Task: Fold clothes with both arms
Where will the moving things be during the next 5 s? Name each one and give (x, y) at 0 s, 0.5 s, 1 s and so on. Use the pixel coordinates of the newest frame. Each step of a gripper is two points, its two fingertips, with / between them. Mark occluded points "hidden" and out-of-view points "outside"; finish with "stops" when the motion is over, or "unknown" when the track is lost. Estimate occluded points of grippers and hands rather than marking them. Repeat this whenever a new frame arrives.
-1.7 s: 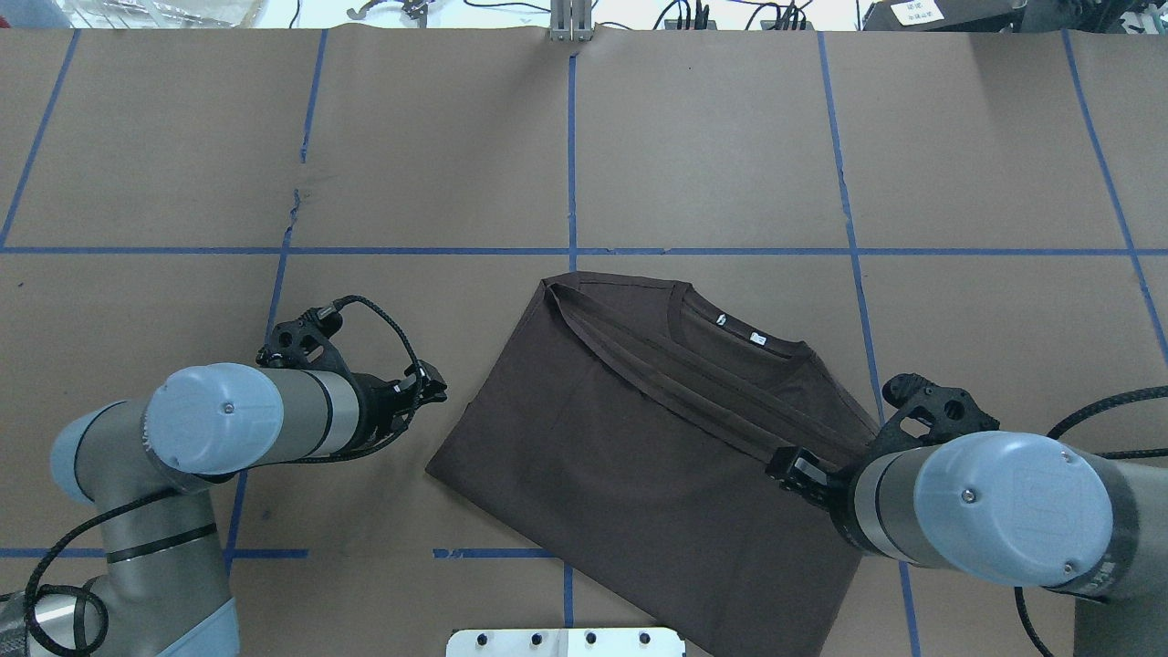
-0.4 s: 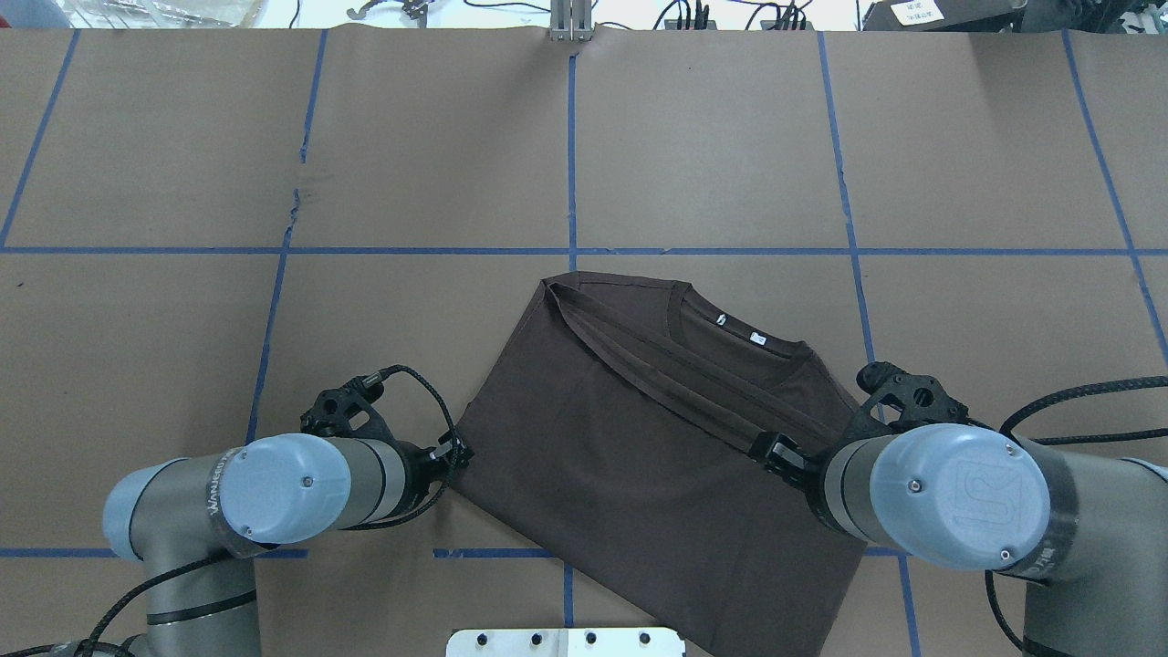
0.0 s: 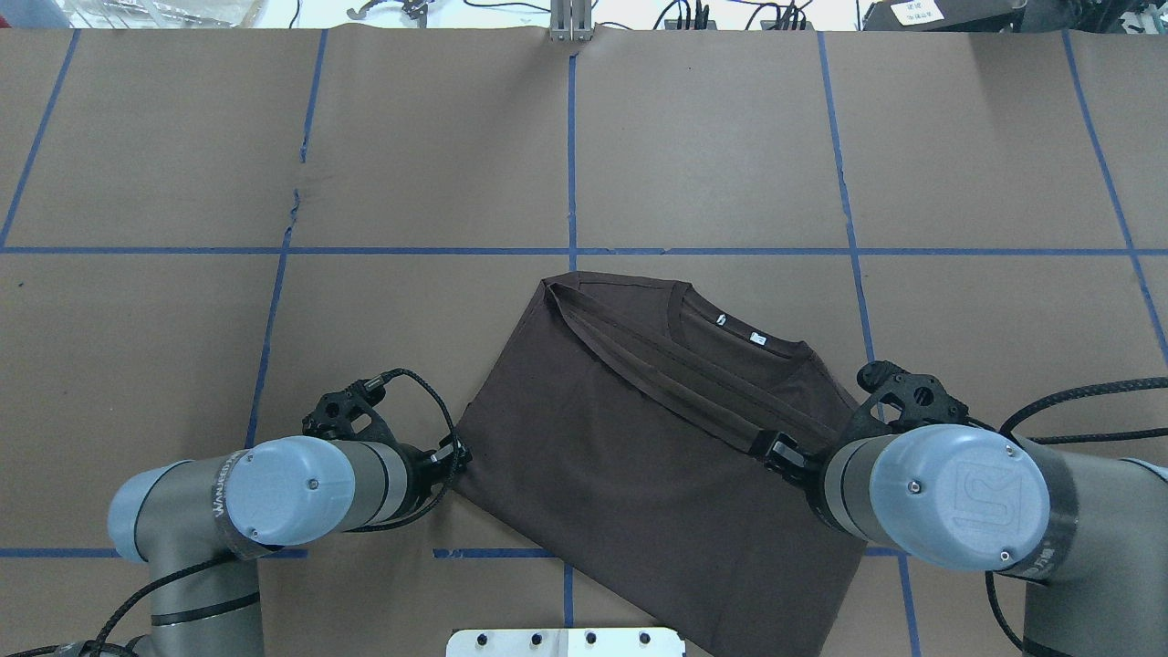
dark brown T-shirt: (666, 456) (666, 456) (664, 449) (625, 417) (571, 348) (566, 336) (562, 325) stops
robot's left gripper: (428, 486)/(462, 462) (441, 477)/(455, 467) (438, 443)/(439, 443) (407, 328)/(408, 327) (425, 184)/(426, 184) (441, 144)/(448, 141) (417, 143)/(442, 132) (418, 153)/(444, 142) (427, 156)/(452, 144) (431, 154)/(456, 142) (436, 149)/(462, 136)
robot's right gripper: (775, 463)/(851, 509) (776, 462)/(852, 508) (775, 466)/(851, 511) (774, 460)/(849, 505) (760, 436)/(835, 480) (727, 424)/(799, 469) (635, 419)/(704, 454) (609, 439)/(681, 446) (611, 460)/(681, 451) (644, 464)/(711, 447) (738, 464)/(805, 442)

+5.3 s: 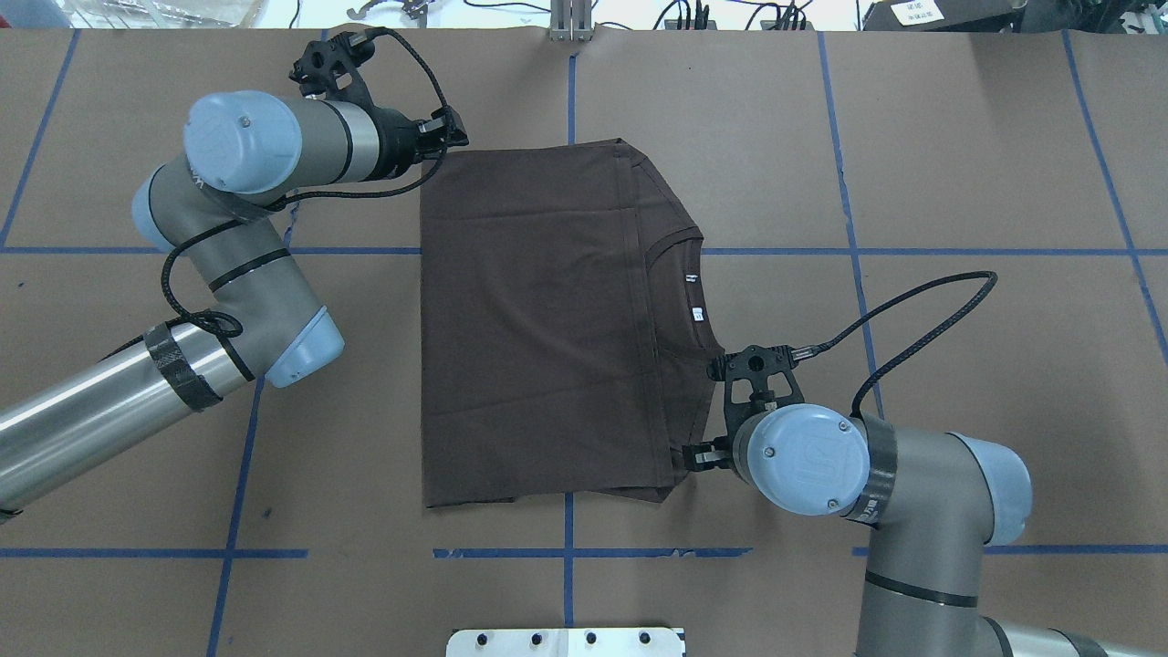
dark brown T-shirt: (562, 325) (562, 325) (562, 325) (562, 325) (562, 325) (562, 325) (562, 325) (563, 327) (564, 331) (565, 336) (572, 358)
robot's left gripper: (437, 149)/(463, 136) (436, 150)/(462, 138) (437, 152)/(462, 139) (437, 152)/(463, 139) (443, 158)/(468, 145) (445, 164)/(470, 150) (447, 167)/(472, 154) (447, 169)/(473, 155) (446, 170)/(472, 156) (447, 189)/(471, 174) (444, 317)/(468, 298)
robot's right gripper: (713, 454)/(783, 442) (642, 447)/(704, 479) (625, 427)/(678, 472) (617, 407)/(664, 454) (631, 417)/(672, 455) (648, 443)/(689, 478) (653, 452)/(698, 490) (655, 452)/(697, 486) (664, 458)/(666, 459) (660, 459)/(661, 460) (661, 501)/(663, 502)

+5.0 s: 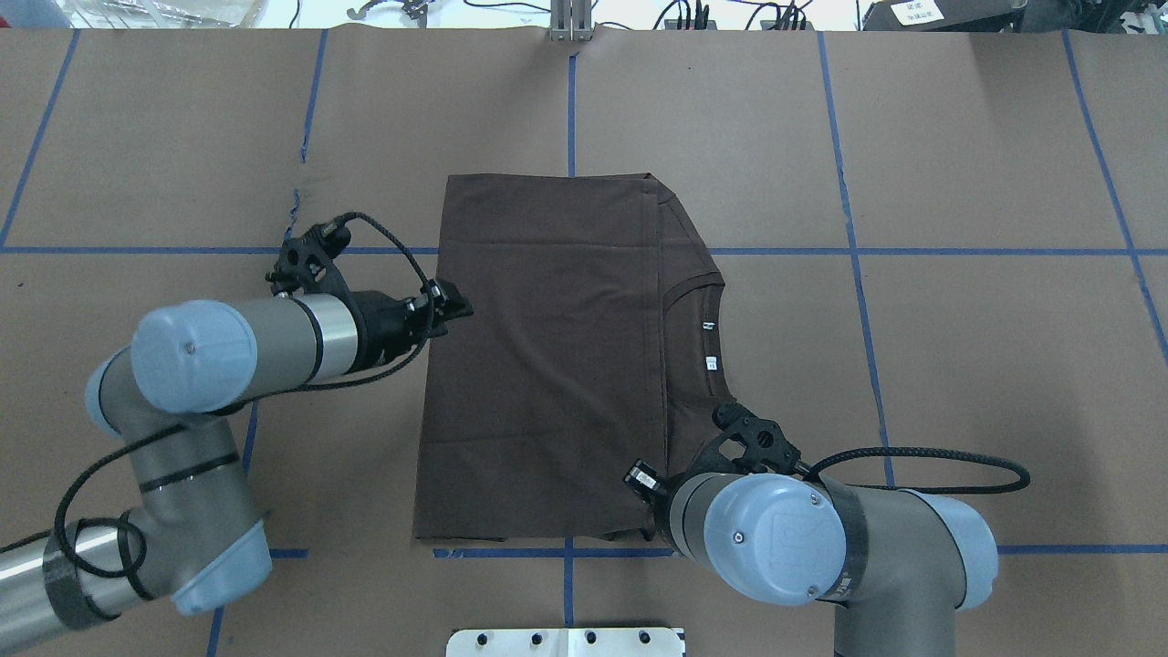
dark brown T-shirt: (573, 360) (576, 367) (577, 369) (577, 369) (577, 369) (577, 369) (577, 369) (578, 363) (580, 349) (582, 306) (582, 287)
robot's left gripper: (444, 325)/(468, 306) (426, 464)/(457, 441) (396, 511)/(431, 487) (402, 528)/(436, 505) (410, 541)/(438, 522) (413, 548)/(437, 532) (420, 546)/(432, 538) (427, 539)/(428, 538) (435, 423)/(436, 422) (453, 283)/(454, 282) (459, 228)/(460, 227)
robot's right gripper: (661, 502)/(663, 503) (663, 513)/(664, 514) (665, 514)/(667, 515) (664, 515)/(666, 516) (664, 516)/(666, 517) (664, 516)/(665, 517) (664, 516)/(665, 517) (667, 516)/(669, 517) (677, 453)/(679, 454) (672, 311)/(673, 312) (652, 221)/(653, 222)

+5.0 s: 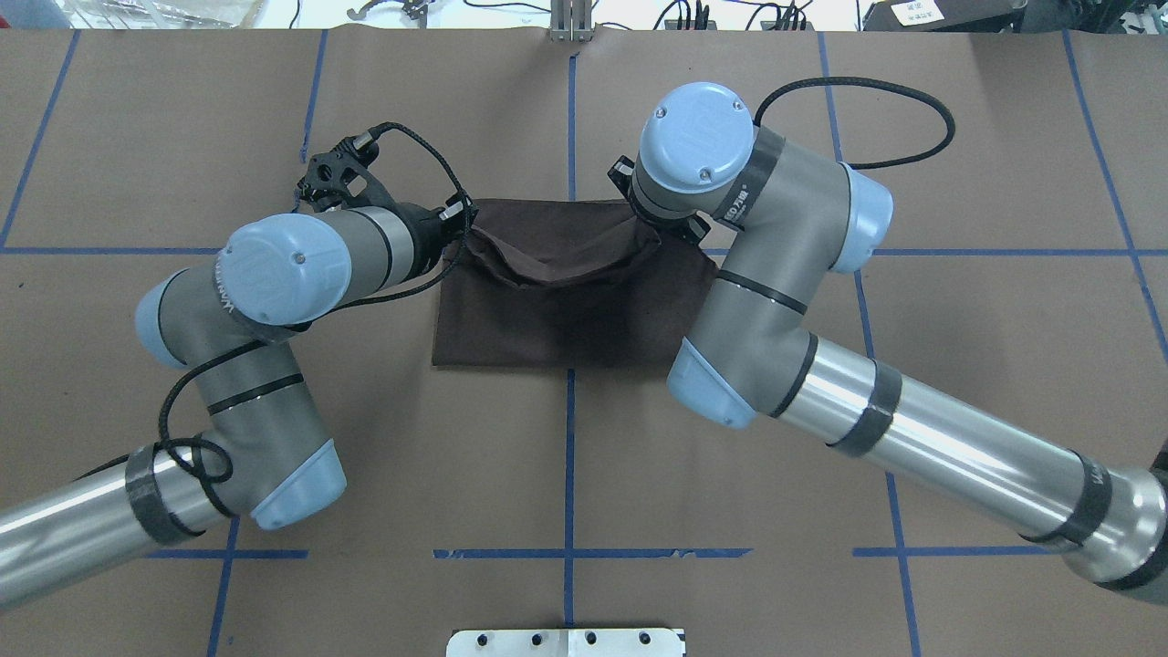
dark brown T-shirt: (582, 287) (588, 243) stops
robot's left gripper: (459, 225)/(460, 224) (404, 143)/(425, 130) (343, 179)/(398, 149) (192, 209)/(255, 206) outside outside outside outside outside outside outside
robot's right gripper: (652, 217)/(653, 218) (663, 102)/(681, 112) (701, 85)/(759, 111) (910, 85)/(977, 93) (1163, 78)/outside outside outside outside outside outside outside

